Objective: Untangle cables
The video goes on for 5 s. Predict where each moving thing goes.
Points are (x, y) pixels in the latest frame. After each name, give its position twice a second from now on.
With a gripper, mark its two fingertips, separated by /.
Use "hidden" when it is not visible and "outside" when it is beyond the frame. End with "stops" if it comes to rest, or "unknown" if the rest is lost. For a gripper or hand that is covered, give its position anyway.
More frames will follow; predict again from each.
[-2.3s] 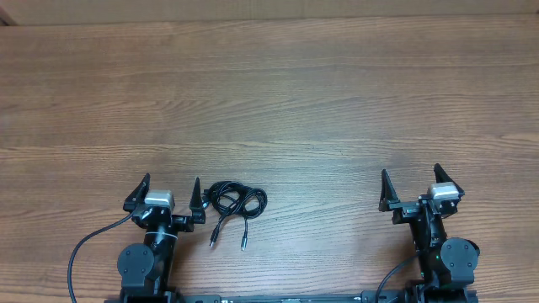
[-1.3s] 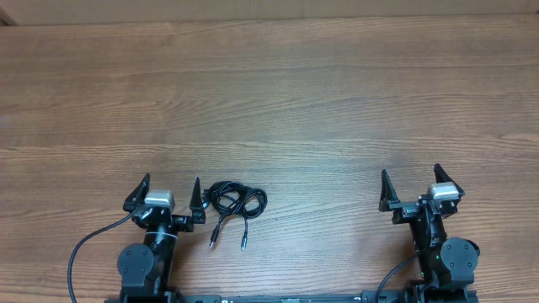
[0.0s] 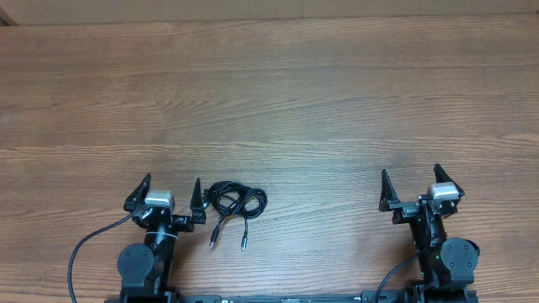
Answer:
robot's left gripper: (152, 176)/(197, 179) (153, 178)/(197, 181) (155, 184)/(198, 185) (168, 177)/(207, 177) (178, 179)/(215, 179) (190, 177)/(227, 182) (200, 174)/(236, 184) (201, 169)/(236, 179) (201, 169)/(237, 176) (201, 172)/(237, 176) (212, 171)/(250, 180)

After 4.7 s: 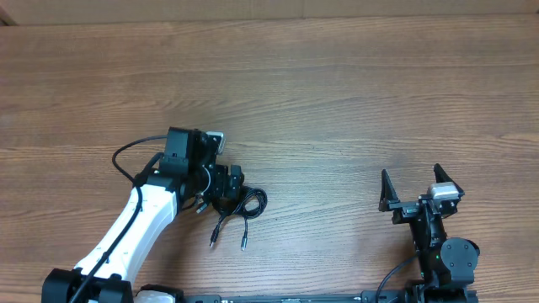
tangled black cable bundle: (236, 203) (236, 203) (237, 203) (242, 204) (260, 180) (297, 157) (298, 160) (302, 162) (305, 163) (319, 156) (344, 141)
robot's left gripper: (208, 174)/(242, 179) (216, 181)/(250, 196) (229, 185)/(256, 205) (238, 204)/(247, 209) (261, 180)/(262, 180) (298, 157)/(298, 157) (298, 160)/(298, 160) (289, 162)/(289, 162) (302, 167)/(302, 167) (312, 161)/(312, 162) (350, 157)/(350, 157)
robot's right gripper: (386, 171)/(433, 165) (386, 171)/(433, 165) (386, 171)/(433, 165) (386, 171)/(433, 165) (386, 171)/(433, 165) (386, 171)/(433, 165) (386, 171)/(433, 165) (375, 175)/(406, 173) (382, 169)/(417, 171) (356, 174)/(379, 156) (348, 166)/(365, 154)

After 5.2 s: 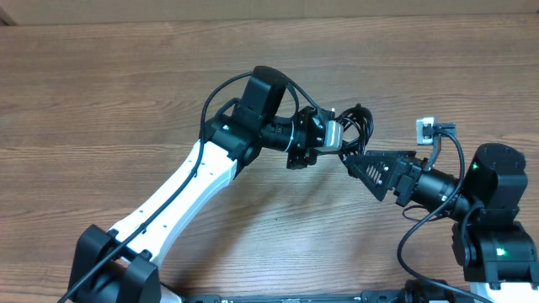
tangled black cable bundle: (355, 135) (359, 144) (343, 161) (325, 178) (320, 187) (320, 195) (322, 194) (332, 176) (334, 166) (323, 170) (311, 162)
robot's left gripper: (347, 149)/(347, 149) (356, 159)/(356, 160) (334, 132)/(338, 153) (292, 151)/(301, 182) (283, 157)/(309, 198) (318, 176)/(320, 206) (320, 182)/(320, 189) (294, 141)/(298, 145) (336, 148)/(340, 152) (341, 144)/(344, 147) (322, 130)/(325, 132)
robot's right gripper: (348, 161)/(365, 154) (355, 163)/(361, 159) (362, 162)/(362, 162) (344, 196)/(344, 196) (343, 203)/(343, 203) (344, 208)/(344, 208) (344, 214)/(344, 203) (340, 216)/(348, 172) (322, 228)/(327, 179) (307, 238)/(304, 185) (302, 231)/(301, 187)

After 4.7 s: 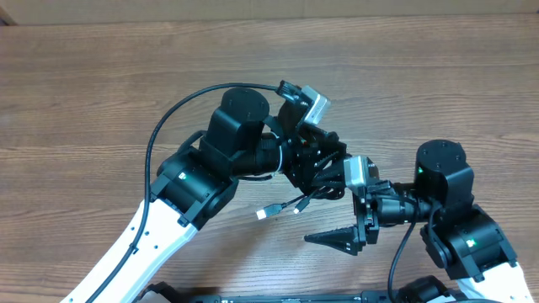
tangled black cable bundle: (320, 171) (305, 157) (304, 156) (304, 157) (305, 151) (270, 141) (262, 139) (273, 160) (286, 166) (294, 151) (295, 151)
robot's left gripper: (338, 141)/(341, 144) (318, 129)/(322, 132) (323, 130)/(326, 133) (322, 130)/(325, 134) (326, 120)/(330, 122) (266, 95)/(270, 95) (275, 107)/(277, 111) (283, 140)/(283, 145) (297, 127)/(300, 163) (265, 111)/(276, 147) (272, 127)/(272, 155)
robot's right gripper: (306, 237)/(303, 185) (302, 232)/(300, 186) (290, 195)/(293, 161) (290, 198)/(291, 163) (294, 210)/(287, 170) (311, 245)/(291, 204) (290, 200)/(293, 172) (289, 182)/(302, 149) (292, 180)/(292, 179) (298, 159)/(298, 158) (296, 163)/(296, 163)

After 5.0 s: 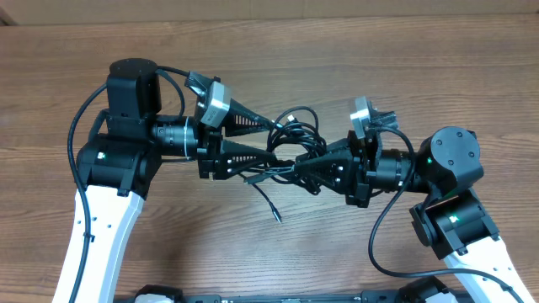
tangled black cable bundle: (295, 151) (293, 156) (285, 145) (284, 140) (283, 136) (289, 143) (287, 152) (300, 155) (303, 153) (309, 158) (321, 166)
robot's left gripper: (272, 127)/(272, 155) (285, 150)/(285, 150) (277, 134)/(277, 134) (278, 133)/(278, 133) (275, 114)/(275, 114) (281, 122)/(281, 122) (274, 132)/(274, 132) (294, 141)/(294, 141) (292, 132)/(292, 132) (307, 150)/(307, 150) (310, 152)/(310, 153)
robot's right gripper: (296, 163)/(296, 163) (293, 169)/(293, 168) (299, 172)/(312, 146) (305, 158)/(305, 158) (303, 190)/(303, 190) (304, 162)/(327, 150) (328, 154)/(352, 139) (327, 157)/(350, 140) (325, 160)/(348, 139) (320, 143)/(344, 127) (317, 155)/(334, 129)

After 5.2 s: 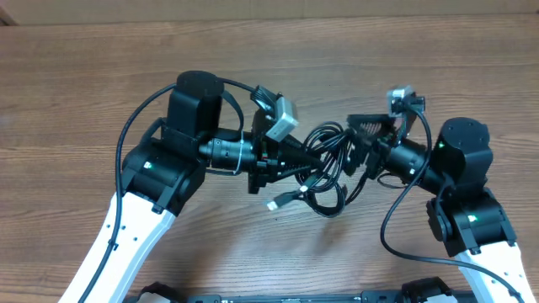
tangled black cable bundle: (326, 168) (326, 173) (308, 178) (289, 190) (288, 209) (301, 208) (311, 175) (308, 196) (311, 211) (312, 146) (314, 144)
robot's left gripper: (319, 162)/(319, 162) (321, 160)/(321, 161) (296, 148)/(296, 148) (276, 188)/(276, 188) (296, 210)/(296, 210) (303, 198)/(303, 198) (264, 144)/(290, 170) (265, 134)/(284, 159) (262, 152)/(280, 181) (260, 155)/(282, 171) (289, 143)/(311, 137)
robot's right gripper: (323, 134)/(349, 118) (373, 139)/(413, 155) (382, 153)/(425, 167) (328, 178)/(355, 153) (315, 200)/(320, 156) (317, 185)/(317, 184) (319, 158)/(319, 158) (316, 173)/(316, 173) (319, 188)/(319, 188) (326, 118)/(326, 118) (329, 112)/(329, 112)

